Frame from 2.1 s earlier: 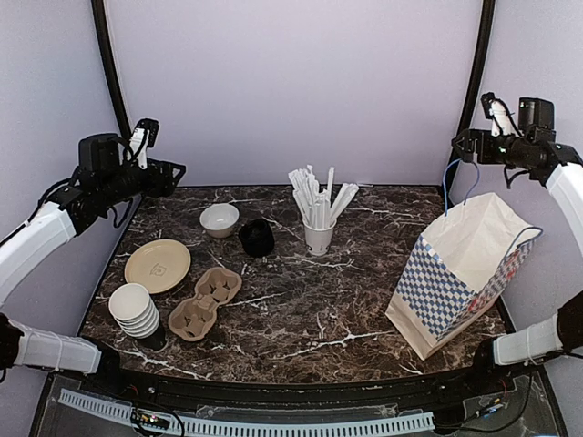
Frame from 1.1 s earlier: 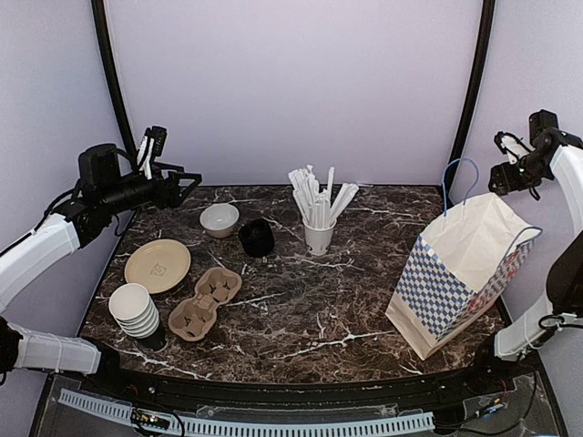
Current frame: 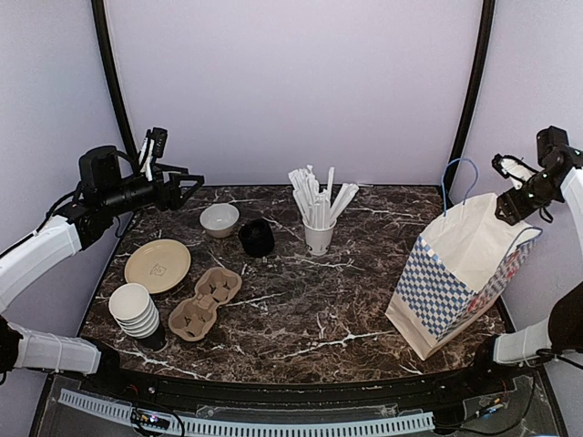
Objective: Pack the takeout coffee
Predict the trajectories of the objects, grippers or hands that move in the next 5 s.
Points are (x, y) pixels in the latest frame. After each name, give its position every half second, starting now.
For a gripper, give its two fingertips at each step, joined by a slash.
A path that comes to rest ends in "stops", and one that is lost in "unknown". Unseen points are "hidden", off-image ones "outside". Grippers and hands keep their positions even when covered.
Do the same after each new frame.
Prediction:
blue checkered paper bag: (460, 274) (459, 269) (458, 247) (457, 229) stops
stack of paper cups: (138, 318) (138, 318) (138, 318) (138, 318) (138, 318) (138, 318) (138, 318) (138, 318) (145, 305) (166, 276) (195, 246)
black paper coffee cup: (133, 309) (133, 309) (133, 309) (133, 309) (133, 309) (133, 309) (133, 309) (134, 309) (141, 296) (160, 268) (190, 237)
robot's left gripper: (187, 172)/(203, 180) (185, 171)/(201, 180) (184, 172)/(200, 180) (187, 174)/(202, 183) (210, 183)/(226, 191) (224, 198)/(240, 208) (152, 283)/(169, 291) (147, 304)/(158, 307) (151, 296)/(153, 297) (167, 268)/(169, 269) (198, 231)/(200, 231)
robot's right gripper: (496, 215)/(516, 202) (475, 208)/(493, 193) (464, 179)/(482, 167) (454, 153)/(473, 146) (437, 153)/(455, 138) (362, 254)/(362, 231) (352, 278)/(351, 259) (352, 285)/(350, 266) stops

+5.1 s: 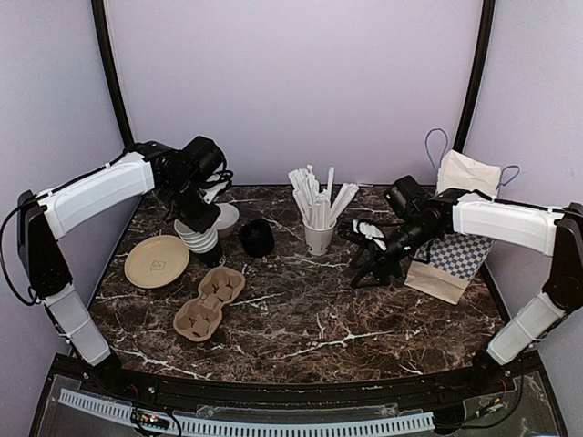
black paper coffee cup: (197, 230) (206, 227) (205, 225) (204, 223) (200, 220) (197, 216) (193, 209) (218, 208) (271, 236) (308, 287) (311, 292)
robot's left gripper: (204, 226)/(206, 227) (213, 219)/(215, 221) (214, 219)/(215, 220) (206, 206)/(207, 207) (202, 210)/(203, 211) (208, 207)/(209, 208) (203, 201)/(204, 202) (193, 169)/(194, 170) (275, 245)/(276, 246) (307, 292)/(307, 294) (313, 295)/(315, 303)
robot's right gripper: (353, 286)/(352, 268) (353, 286)/(352, 268) (353, 287)/(352, 269) (353, 288)/(352, 271) (352, 289)/(351, 273) (353, 290)/(352, 274) (353, 290)/(352, 274) (356, 273)/(356, 257) (378, 265)/(379, 249) (387, 294)/(391, 277) (384, 289)/(388, 272)

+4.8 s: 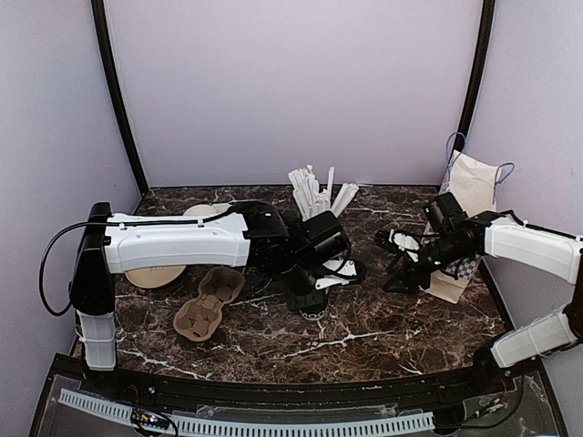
black cup lid: hidden hidden (256, 233) (256, 233) (256, 233) (256, 233) (256, 233) (256, 233) (255, 224) (265, 201) (289, 169)
robot's left gripper: (314, 294)/(314, 296) (319, 287)/(322, 305) (257, 209)/(270, 222) (251, 219)/(265, 230) (251, 222)/(263, 230) (257, 224)/(267, 231) (260, 231)/(269, 237) (263, 232)/(267, 234) (263, 230)/(265, 232) (272, 192)/(275, 194) (291, 166)/(291, 167)
robot's right gripper: (385, 289)/(389, 271) (383, 286)/(386, 268) (366, 265)/(369, 248) (360, 244)/(365, 228) (362, 242)/(367, 226) (362, 247)/(367, 231) (362, 249)/(367, 234) (362, 250)/(367, 234) (362, 252)/(367, 236) (356, 226)/(359, 210) (338, 174)/(338, 162)

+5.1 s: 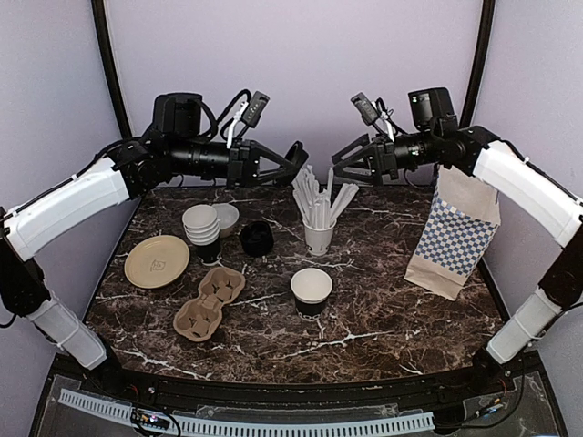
black cup lid: (292, 164) (298, 158) (299, 150) (300, 151) (302, 158) (318, 185) (349, 221) (364, 271) (375, 314) stops
robot's left gripper: (293, 168)/(293, 170) (297, 160)/(297, 161) (297, 152)/(297, 153) (300, 155)/(300, 156) (302, 158)/(302, 162) (265, 166)/(276, 180) (246, 180)/(263, 194) (244, 185)/(261, 200) (245, 186)/(262, 202) (248, 190)/(264, 206) (248, 193)/(265, 210)
robot's right gripper: (335, 171)/(334, 161) (321, 156)/(313, 162) (312, 153)/(304, 164) (309, 151)/(299, 162) (308, 155)/(300, 163) (321, 185)/(323, 182) (354, 232)/(355, 210) (378, 312)/(377, 288) (376, 329)/(377, 298) (380, 335)/(378, 300) (378, 334)/(374, 300)

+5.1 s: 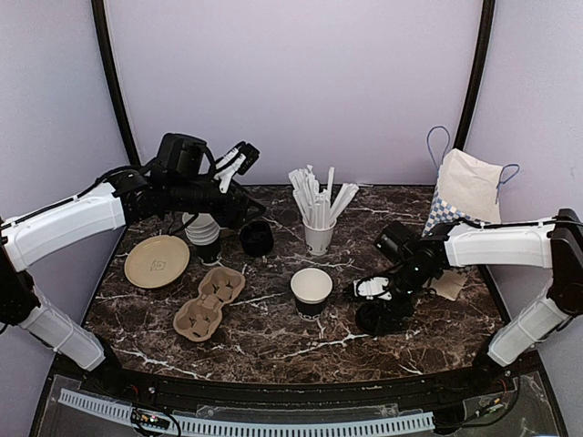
black cup lid: (373, 318) (373, 318) (373, 318) (373, 318) (367, 295) (338, 272) (317, 272) (312, 279) stops
robot's left gripper: (248, 194)/(264, 210) (246, 192)/(263, 209) (245, 193)/(261, 209) (244, 193)/(260, 209) (244, 193)/(260, 209) (242, 192)/(258, 207) (239, 191)/(255, 206) (237, 191)/(253, 207) (237, 191)/(253, 207) (237, 191)/(253, 207) (254, 211)/(270, 222)
robot's right gripper: (378, 333)/(374, 299) (378, 333)/(374, 300) (375, 329)/(372, 300) (376, 330)/(374, 301) (377, 322)/(375, 297) (342, 271)/(340, 243) (320, 282)/(319, 257) (313, 289)/(312, 265) (314, 295)/(313, 269) (312, 295)/(311, 265) (341, 282)/(344, 253)

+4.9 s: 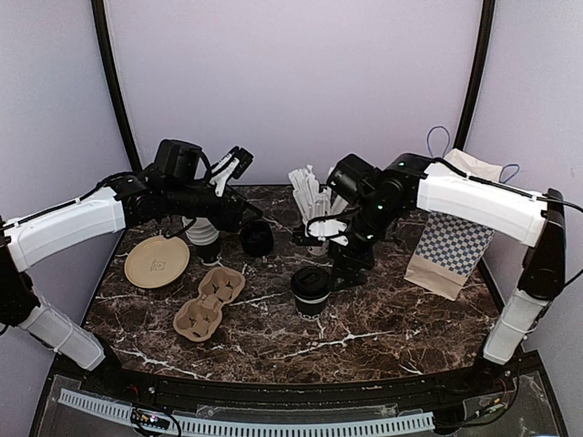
robot's left gripper: (245, 201)/(261, 214) (276, 240)/(291, 247) (289, 256)/(303, 260) (294, 267)/(302, 270) (297, 270)/(303, 272) (300, 272)/(307, 274) (295, 269)/(307, 273) (288, 262)/(302, 267) (286, 286)/(302, 292) (296, 278)/(310, 283) (290, 266)/(307, 271)
robot's right gripper: (331, 289)/(331, 257) (343, 287)/(351, 275) (332, 286)/(338, 282) (331, 287)/(336, 285) (330, 288)/(333, 289) (330, 291)/(333, 293) (330, 286)/(335, 287) (333, 280)/(339, 279) (327, 275)/(332, 274) (334, 288)/(338, 287) (339, 288)/(342, 286)

